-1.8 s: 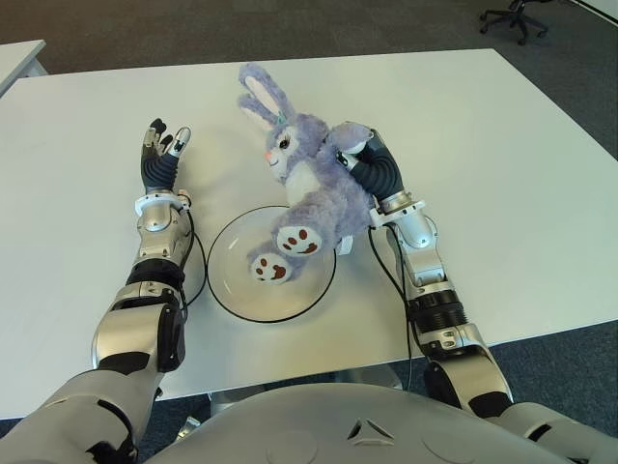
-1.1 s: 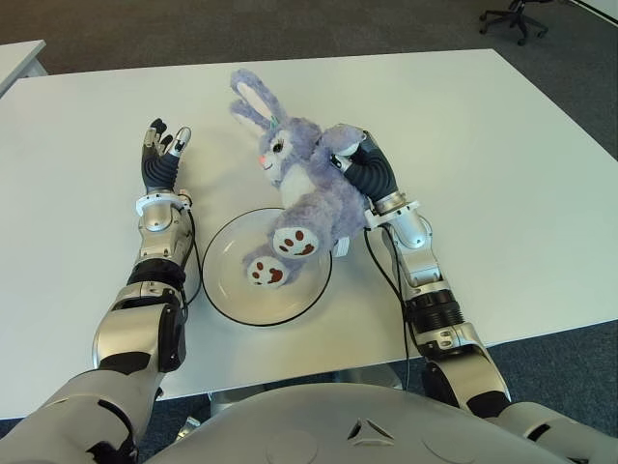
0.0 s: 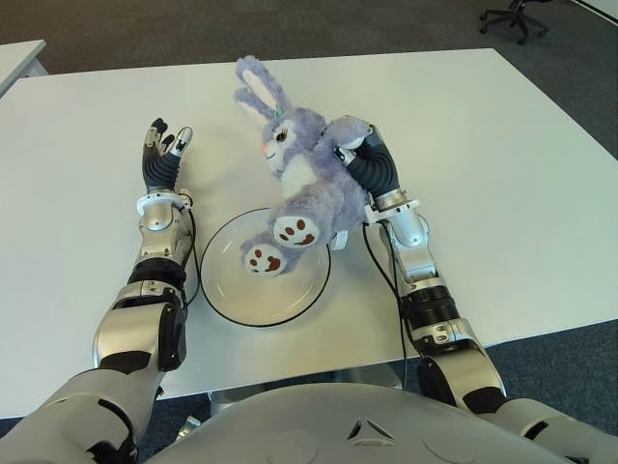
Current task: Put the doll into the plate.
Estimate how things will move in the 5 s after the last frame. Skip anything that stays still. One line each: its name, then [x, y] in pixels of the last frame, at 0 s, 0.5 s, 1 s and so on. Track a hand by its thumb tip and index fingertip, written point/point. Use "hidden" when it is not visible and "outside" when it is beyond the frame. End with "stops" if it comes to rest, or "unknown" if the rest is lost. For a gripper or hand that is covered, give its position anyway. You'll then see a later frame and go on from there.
purple plush rabbit: [302, 177] [307, 153] [309, 144] [310, 135] [308, 132] [301, 137] [294, 142] [287, 155] [280, 169] [273, 183] [270, 191]
right robot hand: [336, 150]/[326, 130] [346, 128]/[338, 104] [350, 118]/[342, 93] [354, 108]/[346, 82] [353, 102]/[345, 76] [345, 103]/[335, 77] [337, 104]/[325, 79] [326, 113]/[312, 88] [316, 125]/[299, 100] [305, 136]/[288, 111] [300, 143]/[282, 119]

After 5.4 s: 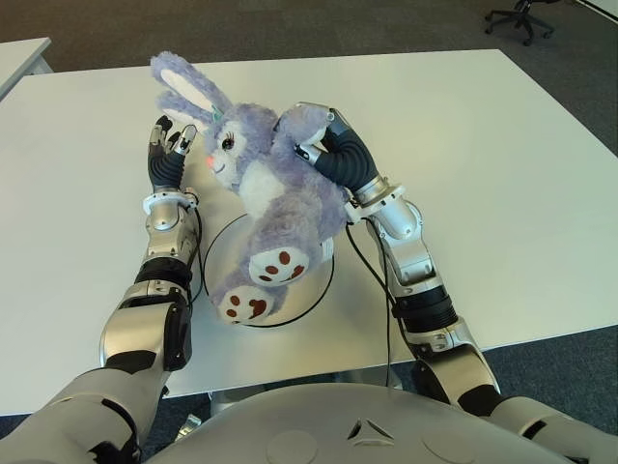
purple plush rabbit: [267, 196] [266, 201] [266, 206] [266, 212] [267, 215] [267, 215] [267, 215] stops
left robot hand: [192, 127]/[165, 117] [192, 127]/[164, 119] [193, 125]/[166, 110] [194, 123]/[168, 101] [196, 123]/[169, 99] [195, 124]/[169, 100] [192, 124]/[166, 100] [189, 124]/[163, 100] stops
right robot hand: [296, 149]/[278, 124] [293, 155]/[275, 130] [291, 162]/[276, 138] [290, 169]/[276, 145] [292, 174]/[278, 150] [292, 175]/[278, 151] [291, 176]/[278, 152] [289, 178]/[276, 153] [288, 180]/[275, 156] stops

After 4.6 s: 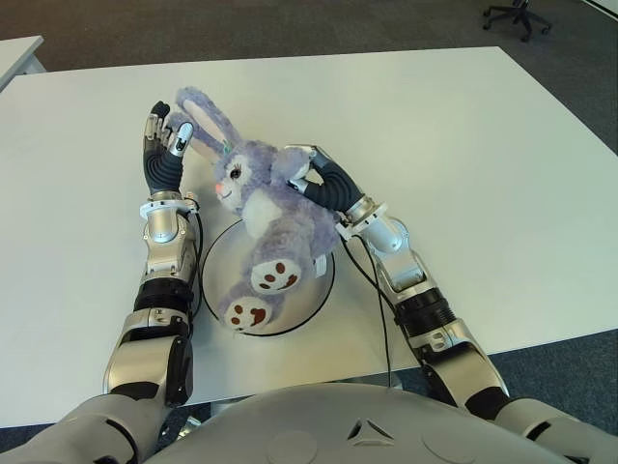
purple plush rabbit: [267, 218] [267, 220] [265, 223] [264, 225] [263, 225] [262, 225] [261, 224] [257, 225] [249, 227] [254, 223] [254, 219]
right robot hand: [288, 183]/[273, 158] [288, 185]/[272, 159] [279, 189]/[266, 163] [273, 199]/[259, 160] [272, 204]/[256, 151] [271, 203]/[255, 147] [273, 207]/[257, 147] [279, 213]/[256, 147] [287, 214]/[251, 146] [294, 203]/[255, 137] [299, 195]/[261, 129]

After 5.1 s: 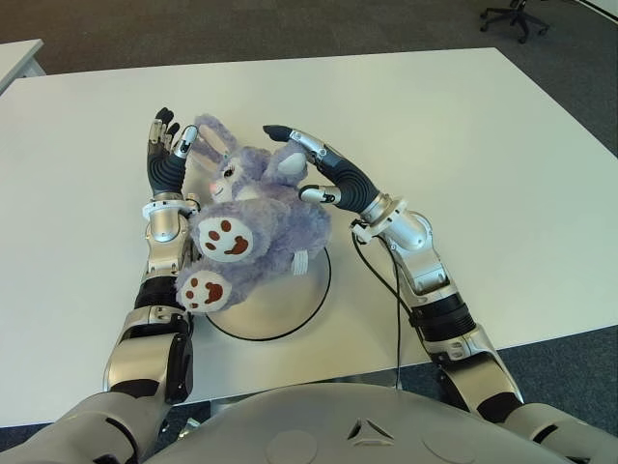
right robot hand: [299, 194]/[263, 128] [300, 192]/[264, 127] [305, 186]/[267, 121] [313, 180]/[274, 109] [322, 172]/[283, 93] [329, 162]/[297, 77] [337, 150]/[306, 70] [345, 134]/[314, 65] [348, 122]/[318, 63] [345, 115]/[323, 69] [338, 112]/[324, 70]

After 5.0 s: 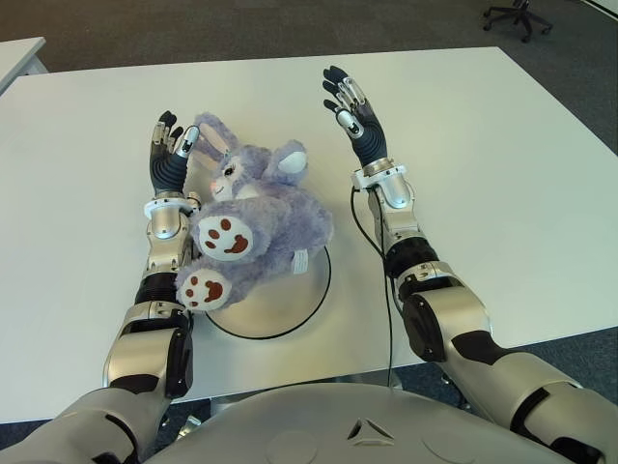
right robot hand: [338, 112]/[324, 70] [335, 116]/[326, 77] [332, 120]/[328, 84] [328, 124]/[330, 91] [327, 131]/[334, 102] [327, 133]/[335, 106] [328, 134]/[337, 112] [331, 132]/[340, 113] [333, 130]/[343, 114] [336, 128]/[346, 115] [338, 127]/[349, 114]

